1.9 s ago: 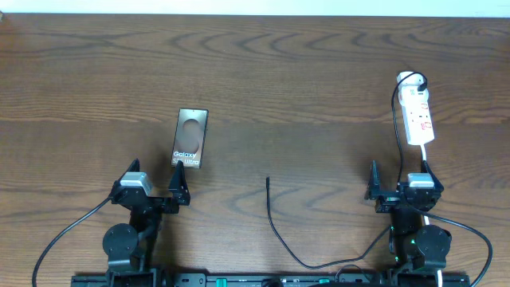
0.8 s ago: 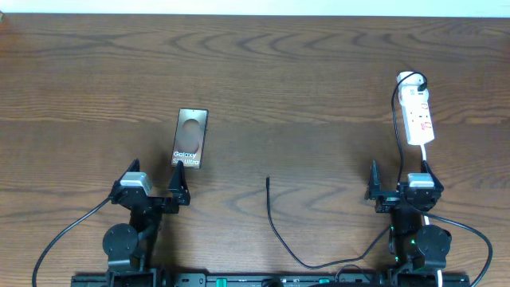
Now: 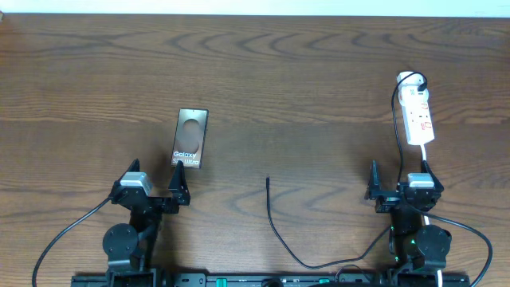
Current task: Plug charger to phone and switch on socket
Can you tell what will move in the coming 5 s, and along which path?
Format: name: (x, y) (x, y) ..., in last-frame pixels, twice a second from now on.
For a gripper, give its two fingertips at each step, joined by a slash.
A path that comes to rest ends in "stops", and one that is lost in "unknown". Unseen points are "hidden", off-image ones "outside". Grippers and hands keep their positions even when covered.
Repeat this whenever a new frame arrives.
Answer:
robot's left gripper: (139, 164)/(180, 165) (139, 164)/(180, 165) (139, 164)/(180, 165) (139, 164)/(180, 165) (139, 164)/(180, 165) (139, 164)/(180, 165) (138, 164)/(179, 165) (117, 115)/(164, 112) (127, 95)/(170, 86) (136, 103)/(176, 94) (136, 99)/(177, 95)

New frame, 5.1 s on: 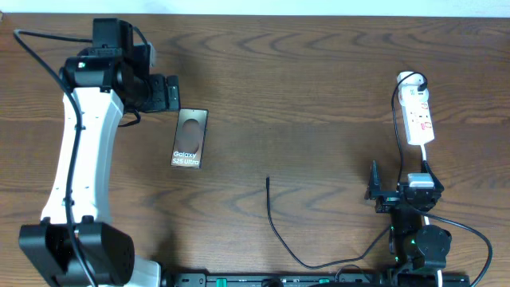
robot's left gripper: (136, 103)/(178, 100) (158, 116)/(196, 116) (158, 117)/(196, 118) (163, 124)/(199, 125) (172, 130)/(208, 134) (173, 134)/(208, 137) (176, 139)/(209, 142) stops

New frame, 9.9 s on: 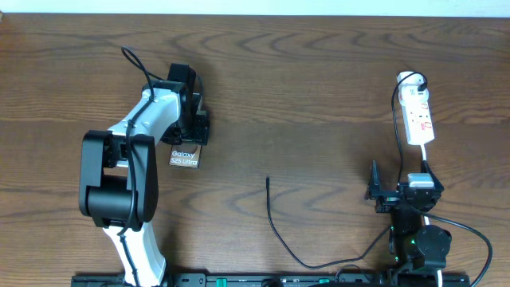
Galaxy S25 Ultra phone: (188, 138) (188, 138) (185, 112) (190, 86) (185, 55) (181, 53) (172, 51) (169, 91) (148, 143) stops
robot's left gripper: (177, 140)/(202, 142) (177, 140)/(202, 142) (172, 112)/(199, 115) (185, 96)/(212, 92) (179, 57)/(183, 33) (185, 65)/(174, 29) (176, 65)/(163, 28) (174, 96)/(167, 62) (140, 157)/(148, 127) stops
robot's right gripper: (375, 162)/(420, 162) (375, 163)/(420, 162) (375, 163)/(420, 162) (375, 162)/(420, 162) (375, 163)/(420, 162) (375, 163)/(420, 162) (375, 162)/(420, 162) (375, 162)/(420, 162) (375, 162)/(420, 162) (375, 162)/(421, 162) (400, 141)/(439, 141)

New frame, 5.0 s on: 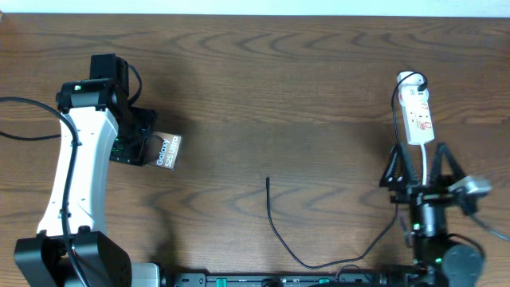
Galaxy S25 Ultra phone: (149, 147) (152, 147) (155, 147) (171, 141) (186, 136) (193, 136) (200, 136) (200, 136) (200, 136) (212, 130) (242, 111)
robot's left gripper: (140, 159)/(149, 130) (143, 160)/(151, 131) (147, 159)/(154, 130) (164, 156)/(171, 127) (187, 147)/(191, 117) (197, 147)/(200, 117) (201, 148)/(204, 118) (201, 148)/(204, 118) (201, 148)/(204, 118) (200, 151)/(207, 115) (181, 136)/(194, 101)
robot's right gripper: (400, 141)/(439, 141) (344, 52)/(359, 49) (271, 82)/(277, 101) (220, 128)/(228, 131) (208, 138)/(218, 139) (204, 131)/(215, 139) (200, 134)/(210, 139) (205, 136)/(206, 137) (205, 136)/(205, 136) (216, 132)/(216, 132) (248, 110)/(249, 110)

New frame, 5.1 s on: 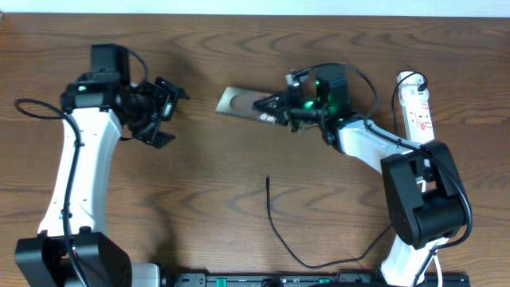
Galaxy S25 Ultra phone: (249, 105) (250, 70) (250, 69) (221, 81) (209, 91) (207, 94) (203, 98) stops
robot's left gripper: (172, 131)/(186, 96) (179, 91)/(189, 61) (193, 89)/(191, 65) (195, 93)/(191, 67) (195, 98)/(192, 72) (193, 97)/(190, 71) (193, 97)/(190, 71) (199, 96)/(197, 71) (197, 91)/(196, 76) (197, 85)/(196, 84) (197, 85)/(196, 84)
robot's right gripper: (256, 104)/(256, 105) (260, 72)/(260, 73) (259, 71)/(259, 72) (223, 87)/(223, 87) (215, 94)/(215, 94) (215, 94)/(215, 95) (209, 100)/(210, 100) (209, 102)/(209, 102) (208, 102)/(208, 102) (208, 101)/(208, 101) (207, 93)/(209, 109)

